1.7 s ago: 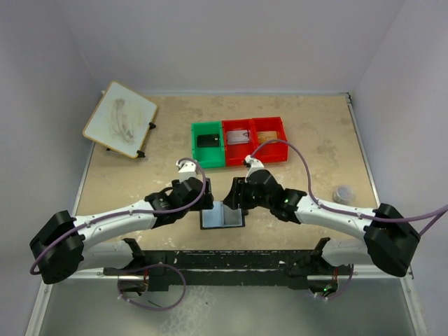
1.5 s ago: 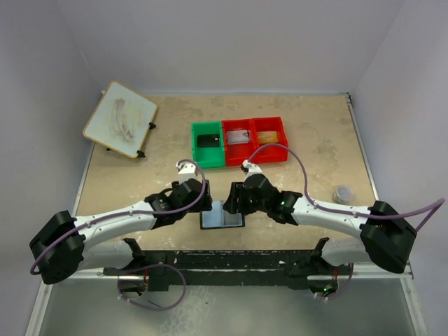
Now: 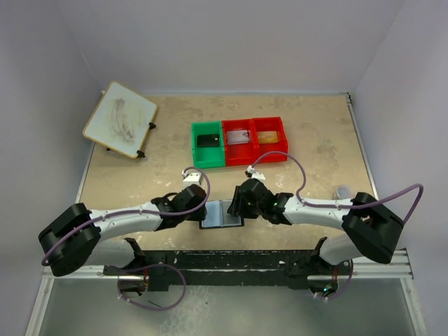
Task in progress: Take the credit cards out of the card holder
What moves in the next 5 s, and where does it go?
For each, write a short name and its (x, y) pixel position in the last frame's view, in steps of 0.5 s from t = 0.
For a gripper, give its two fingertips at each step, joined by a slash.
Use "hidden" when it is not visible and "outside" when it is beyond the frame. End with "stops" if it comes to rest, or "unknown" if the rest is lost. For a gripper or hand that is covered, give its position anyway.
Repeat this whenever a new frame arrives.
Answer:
robot's left gripper: (200, 212)/(206, 212) (201, 211)/(205, 212) (201, 211)/(204, 212) (202, 212)/(205, 212) (200, 212)/(203, 213) (198, 205)/(204, 206) (206, 206)/(215, 206) (208, 211)/(214, 211) (207, 211)/(210, 211) (205, 210)/(207, 210) (207, 207)/(211, 207)
robot's right gripper: (228, 211)/(238, 212) (226, 214)/(234, 216) (224, 212)/(232, 214) (214, 204)/(222, 206) (210, 207)/(218, 208) (215, 201)/(224, 202) (222, 212)/(230, 214) (218, 212)/(226, 214) stops

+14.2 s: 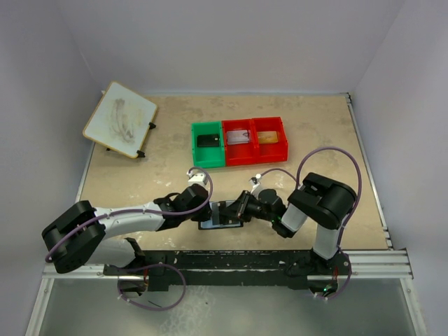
black credit card: (219, 213) (220, 212) (222, 203) (224, 195) (220, 180) (213, 164) hidden hidden hidden hidden hidden
robot's left gripper: (210, 213)/(212, 213) (210, 213)/(211, 213) (205, 209)/(207, 209) (189, 203)/(202, 203) (164, 188)/(183, 184) (145, 175)/(166, 170) (135, 174)/(157, 168) (135, 174)/(157, 169) (135, 174)/(158, 168) (127, 173)/(151, 166) (127, 173)/(151, 166)
robot's right gripper: (221, 211)/(221, 212) (222, 211)/(222, 211) (224, 203)/(224, 203) (225, 194)/(225, 194) (221, 180)/(221, 180) (220, 169)/(220, 169) (211, 151)/(211, 151) (209, 143)/(209, 143) (207, 139)/(207, 139) stops

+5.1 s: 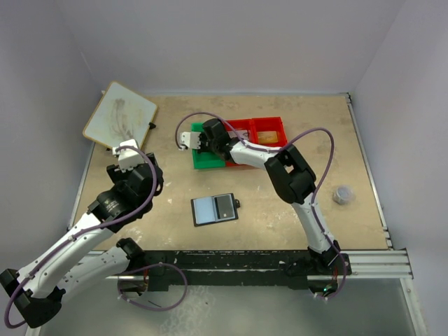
robot's left gripper: (127, 173)/(151, 166) (130, 174)/(154, 167) (132, 174)/(156, 168) (133, 174)/(157, 169) (148, 175)/(172, 172) (184, 183)/(204, 183) (193, 192)/(210, 193) (202, 205)/(215, 207) (214, 215)/(225, 215) (196, 216)/(211, 216) (219, 222)/(229, 223)
robot's right gripper: (208, 140)/(208, 137) (208, 141)/(209, 132) (209, 144)/(211, 130) (209, 140)/(214, 125) (229, 152)/(245, 147) (221, 218)/(231, 218) (219, 221)/(229, 222) (223, 200)/(233, 204) (216, 192)/(227, 193) (219, 193)/(231, 194) (214, 191)/(226, 191)

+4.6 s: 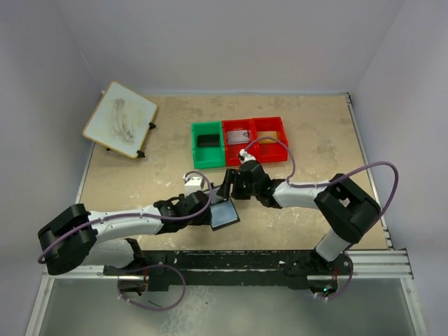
robot's left gripper: (197, 215)/(211, 216) (220, 224)/(230, 226) (206, 213)/(215, 215) (203, 211)/(212, 212) (202, 198)/(212, 199) (194, 189)/(212, 189) (193, 186)/(212, 185) (205, 194)/(220, 195) (208, 198)/(217, 200) (209, 198)/(213, 198) (209, 198)/(212, 198)
robot's right gripper: (218, 193)/(231, 193) (215, 192)/(227, 191) (222, 192)/(233, 194) (216, 201)/(224, 203) (220, 204)/(225, 206) (224, 203)/(231, 205) (220, 198)/(226, 200) (222, 204)/(227, 206) stops

